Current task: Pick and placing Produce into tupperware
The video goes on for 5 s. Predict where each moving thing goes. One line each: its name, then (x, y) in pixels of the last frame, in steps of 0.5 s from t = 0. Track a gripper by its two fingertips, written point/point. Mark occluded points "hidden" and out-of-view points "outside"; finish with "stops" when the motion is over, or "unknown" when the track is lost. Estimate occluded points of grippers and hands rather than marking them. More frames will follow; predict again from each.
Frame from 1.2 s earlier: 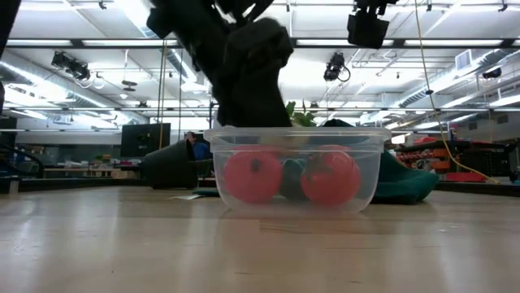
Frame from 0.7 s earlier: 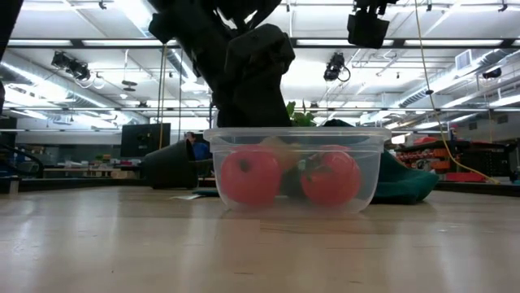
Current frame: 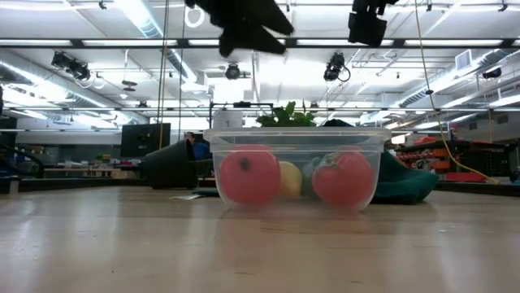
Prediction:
robot's left gripper: (286, 54)/(293, 36) (270, 21)/(272, 17) outside (184, 9)/(184, 8) (161, 29)/(160, 28) (147, 39)/(147, 39) (142, 35)/(141, 35) (141, 44)/(141, 44) (141, 45)/(141, 44) (142, 51)/(141, 49) (141, 61)/(141, 60)
robot's right gripper: (356, 14)/(351, 39) (360, 5)/(359, 12) outside (391, 1)/(391, 1) (391, 33)/(391, 33) (393, 32)/(393, 32) (399, 23)/(399, 23) outside outside (420, 11)/(420, 11) (402, 54)/(402, 54)

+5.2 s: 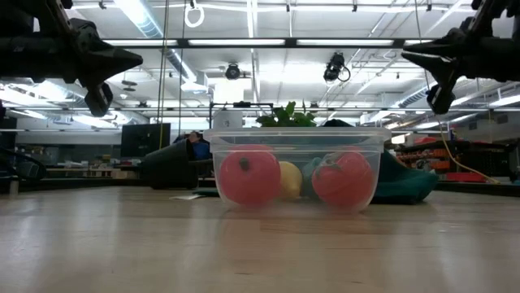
robot's right gripper: (401, 53)/(401, 53) (400, 63)/(400, 63) (399, 92)/(399, 92) (407, 80)/(407, 80) stops

